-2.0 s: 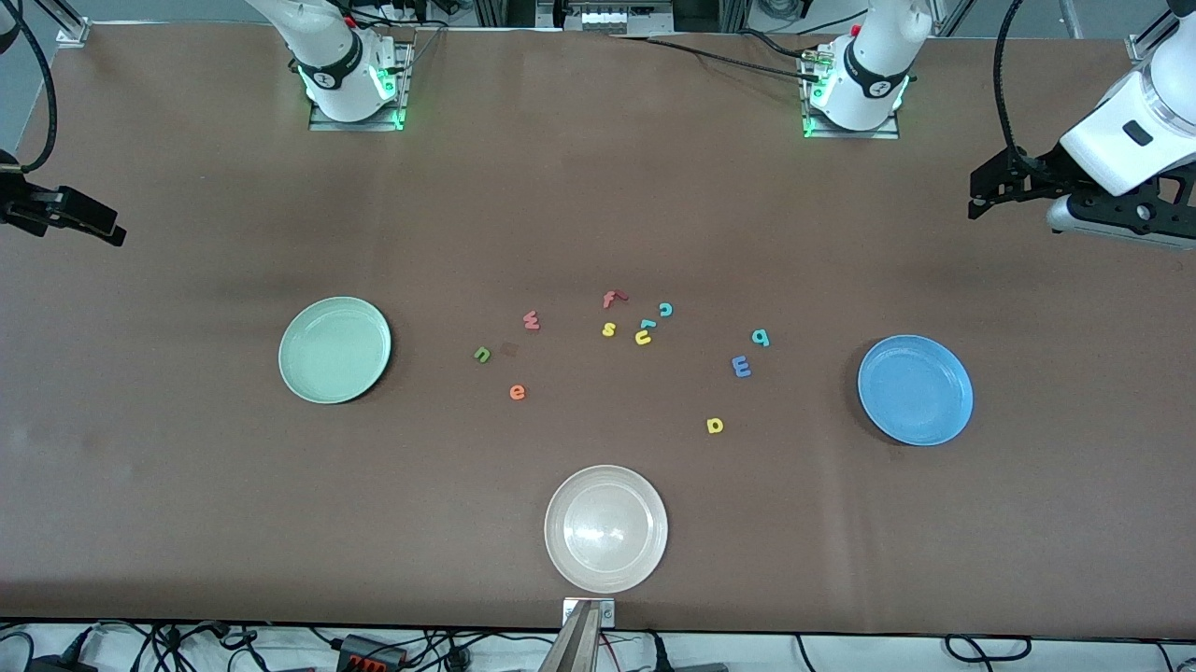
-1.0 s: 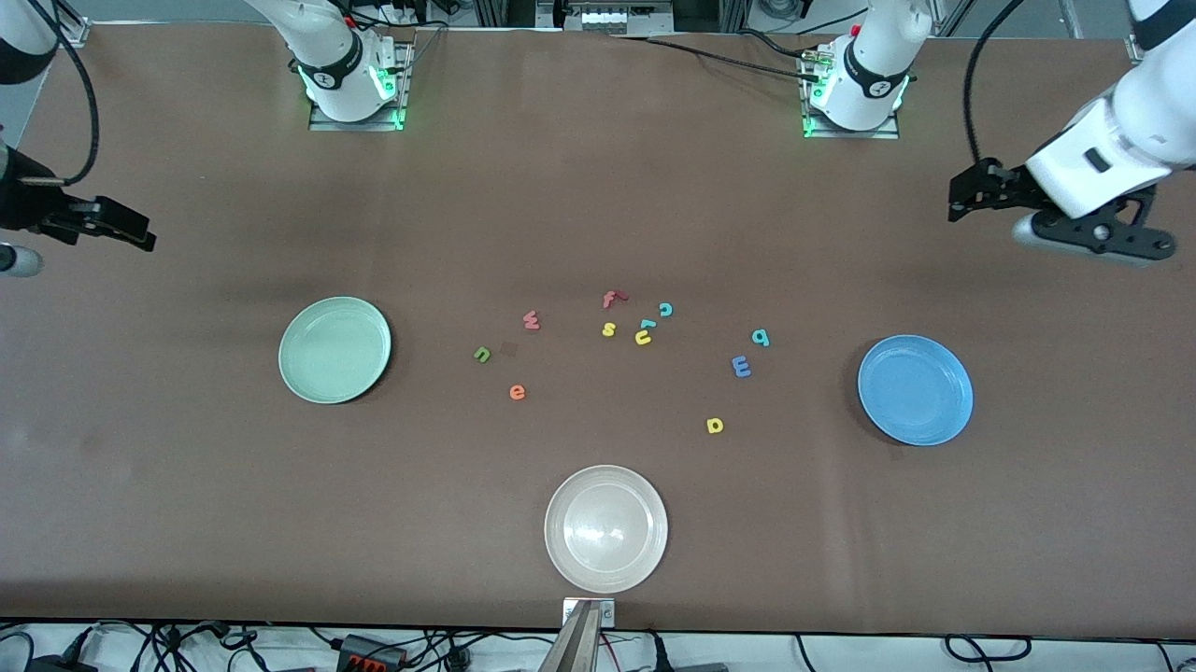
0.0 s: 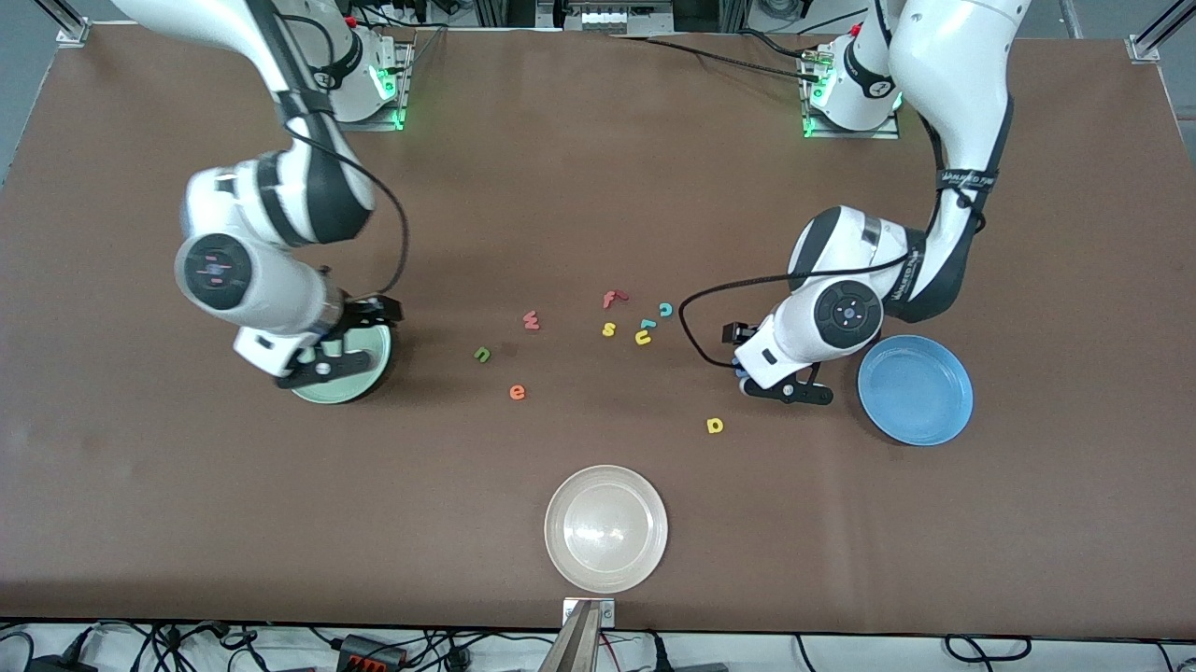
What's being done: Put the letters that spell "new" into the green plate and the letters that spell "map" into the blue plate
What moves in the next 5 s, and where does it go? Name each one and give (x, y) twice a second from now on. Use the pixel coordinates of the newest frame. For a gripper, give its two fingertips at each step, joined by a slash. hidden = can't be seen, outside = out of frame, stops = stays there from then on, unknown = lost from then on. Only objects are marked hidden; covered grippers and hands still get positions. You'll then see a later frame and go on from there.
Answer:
robot's left gripper: (738, 339)/(790, 346) (724, 362)/(772, 355) (727, 365)/(762, 360) (732, 366)/(750, 364) (757, 373)/(771, 371) (876, 372)/(891, 372) (901, 366)/(918, 369) (881, 371)/(931, 380) (826, 387)/(878, 401) (745, 403)/(797, 408) (730, 410)/(782, 416)
robot's right gripper: (332, 333)/(387, 320) (415, 359)/(460, 344) (445, 368)/(482, 355) (447, 371)/(484, 358) (463, 363)/(498, 348) (469, 361)/(497, 348) (473, 361)/(487, 354) (450, 358)/(463, 353) (333, 357)/(347, 354) (331, 344)/(346, 340) (312, 359)/(359, 347)

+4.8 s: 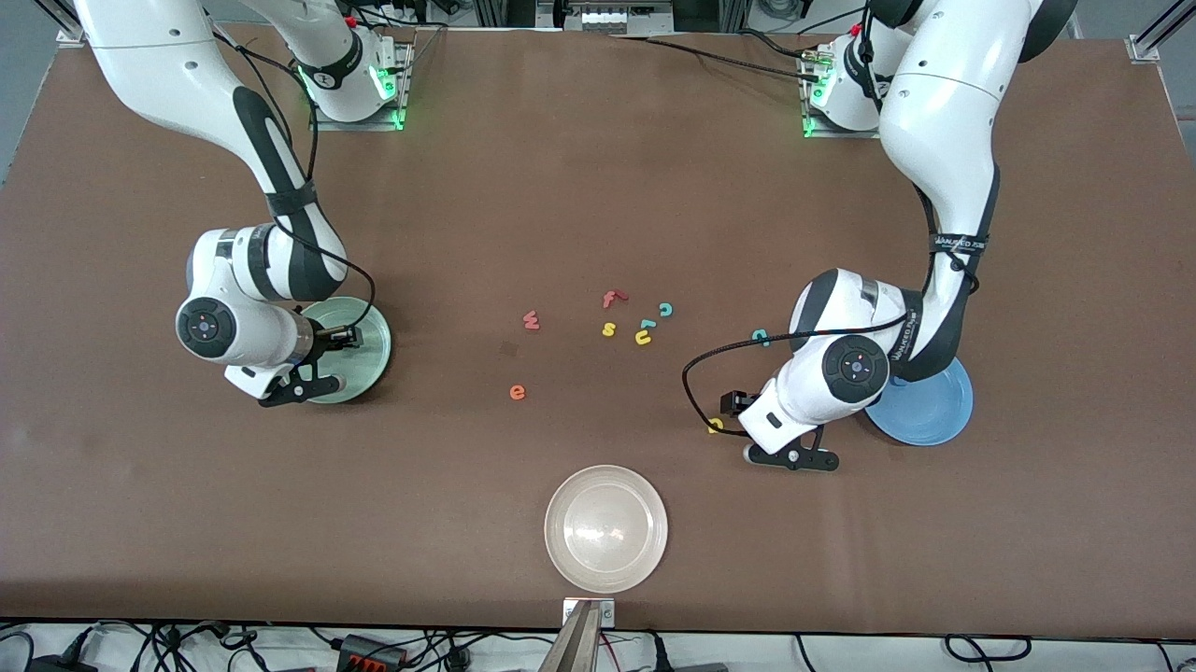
robot's left gripper: (733, 411)/(785, 417) (718, 411)/(770, 417) (696, 416)/(745, 424) (691, 423)/(728, 428) (702, 425)/(720, 428) (713, 430)/(728, 432) (799, 396)/(815, 398) (874, 382)/(890, 384) (890, 386)/(908, 390) (869, 385)/(919, 396) (798, 369)/(851, 371)
robot's right gripper: (320, 348)/(353, 341) (354, 371)/(402, 358) (447, 383)/(490, 378) (483, 390)/(520, 386) (499, 386)/(531, 383) (503, 388)/(526, 386) (502, 391)/(516, 390) (408, 359)/(424, 359) (345, 330)/(360, 330) (347, 333)/(362, 332) (350, 334)/(370, 333)

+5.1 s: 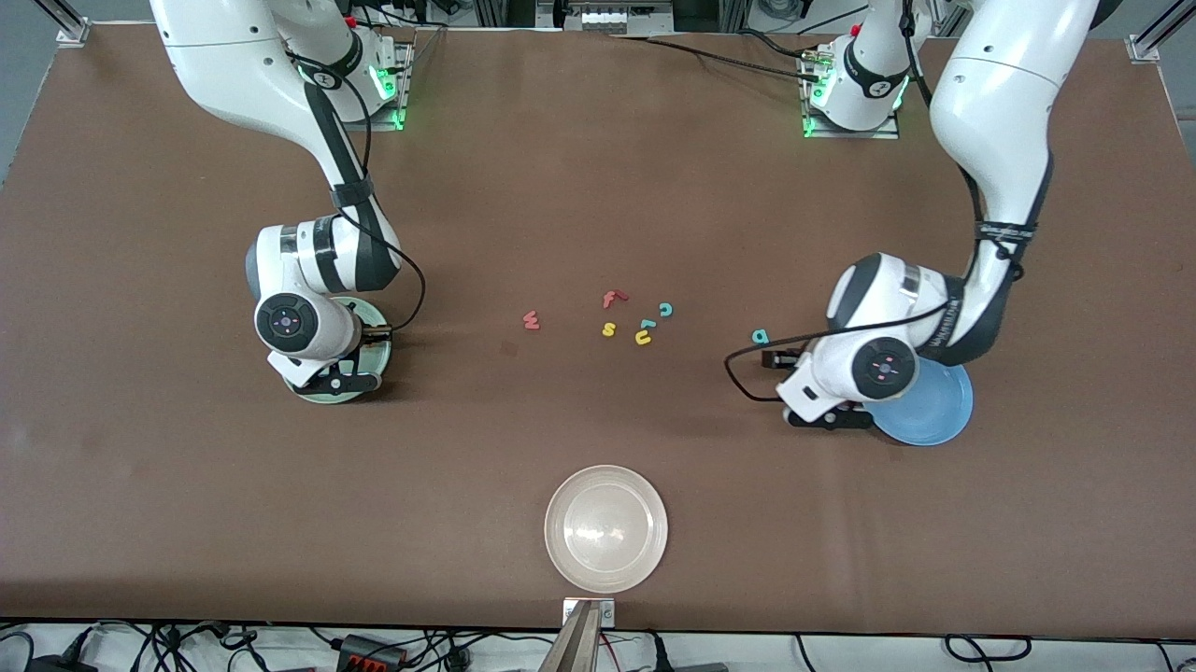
teal letter p: (761, 338) hidden hidden hidden hidden hidden hidden (912, 399) stops
robot's left gripper: (776, 358)/(827, 359) (733, 336)/(775, 332) (744, 333)/(769, 331) (759, 340)/(772, 338) (802, 344)/(816, 343) (816, 341)/(832, 341) (887, 362)/(903, 363) (910, 384)/(932, 388) (895, 373)/(950, 386) (939, 343)/(1005, 357) (992, 324)/(1066, 336)
robot's right gripper: (344, 337)/(375, 335) (392, 336)/(443, 330) (470, 324)/(514, 321) (511, 316)/(543, 314) (512, 322)/(542, 321) (512, 322)/(541, 321) (516, 323)/(537, 322) (518, 323)/(537, 322) (520, 323)/(535, 322) (504, 330)/(517, 330) (366, 353)/(381, 352)

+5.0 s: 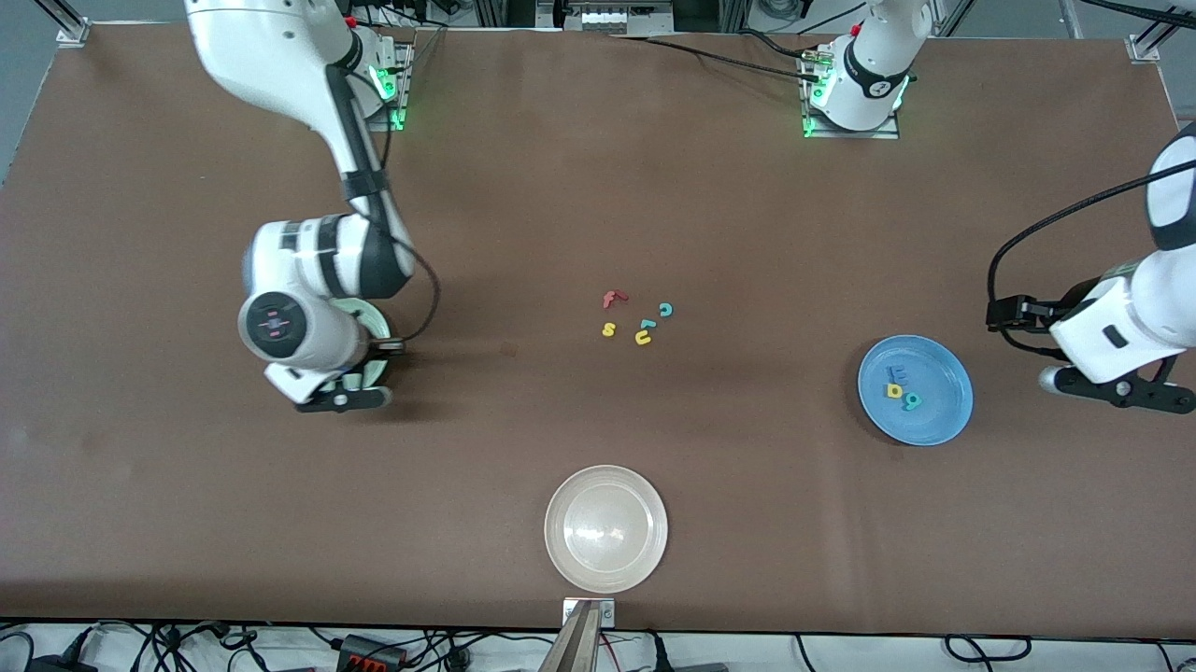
robot's left gripper: (993, 324)/(1066, 336) (999, 303)/(1071, 312) (1007, 293)/(1081, 297) (994, 257)/(1067, 264) stops
robot's right gripper: (364, 353)/(379, 352) (304, 347)/(319, 345) (304, 353)/(318, 350) (290, 359)/(326, 352) (249, 353)/(302, 347) (249, 353)/(306, 360) (70, 302)/(144, 315) outside/(76, 282) (28, 267)/(106, 275) (36, 257)/(112, 265) (36, 258)/(112, 265)

